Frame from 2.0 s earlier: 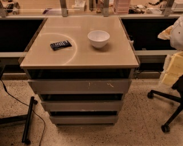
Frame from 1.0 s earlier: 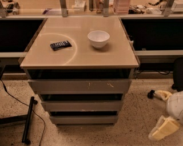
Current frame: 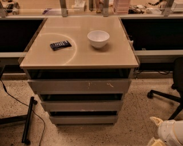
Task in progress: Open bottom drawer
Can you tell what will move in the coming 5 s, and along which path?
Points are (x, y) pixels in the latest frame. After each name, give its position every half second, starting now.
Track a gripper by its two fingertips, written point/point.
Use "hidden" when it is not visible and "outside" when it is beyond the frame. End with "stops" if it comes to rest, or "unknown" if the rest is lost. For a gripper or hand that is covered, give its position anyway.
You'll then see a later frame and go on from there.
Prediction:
robot gripper: (150, 118)/(144, 145) (149, 119)/(139, 145) (138, 119)/(130, 145) (134, 119)/(126, 145) (129, 119)/(122, 145) (122, 119)/(117, 143) (115, 119)/(112, 142) (115, 120)/(111, 142) (114, 121)/(110, 143) (113, 121)/(109, 143) (110, 119)/(106, 140)

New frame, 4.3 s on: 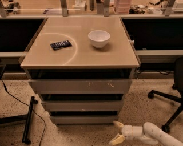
robot gripper: (114, 122)/(110, 144) (111, 120)/(107, 141) (108, 117)/(105, 138) (106, 115)/(103, 135) (107, 113)/(104, 132) (108, 111)/(104, 130) (108, 112)/(104, 130) stops

